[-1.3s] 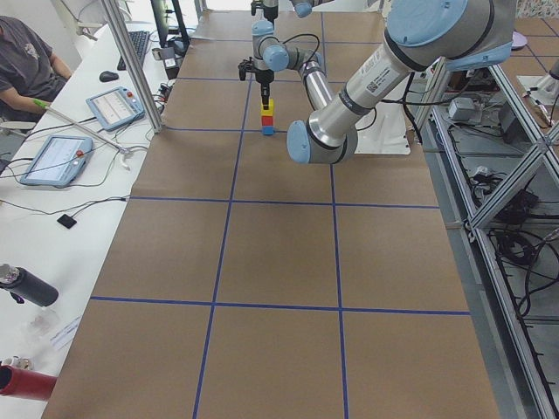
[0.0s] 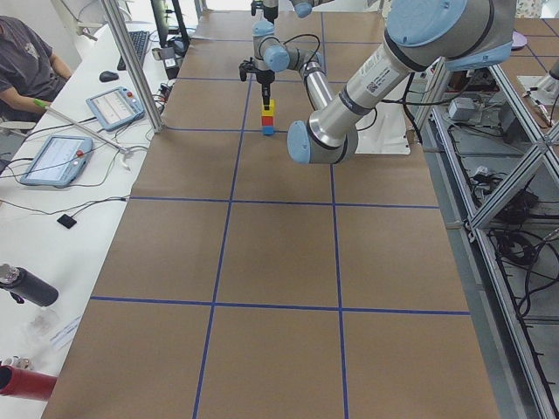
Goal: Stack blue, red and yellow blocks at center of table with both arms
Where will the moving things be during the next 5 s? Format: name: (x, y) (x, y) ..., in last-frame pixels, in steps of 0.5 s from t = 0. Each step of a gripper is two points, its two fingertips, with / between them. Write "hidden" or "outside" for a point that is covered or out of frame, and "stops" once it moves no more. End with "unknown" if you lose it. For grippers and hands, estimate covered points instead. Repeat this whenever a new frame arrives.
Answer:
robot's left gripper: (267, 111)/(267, 104) (267, 111)/(267, 104) (267, 111)/(267, 104) (267, 112)/(267, 103) (267, 111)/(268, 98) (271, 121)/(273, 107) (261, 169)/(270, 153) (247, 234)/(257, 212) (246, 261)/(255, 235) (244, 271)/(253, 243) (242, 270)/(250, 242)
robot's right gripper: (273, 46)/(273, 37) (273, 46)/(273, 37) (273, 46)/(273, 37) (273, 46)/(273, 37) (273, 46)/(273, 37) (273, 46)/(273, 37) (274, 38)/(274, 30) (277, 27)/(278, 21) stops

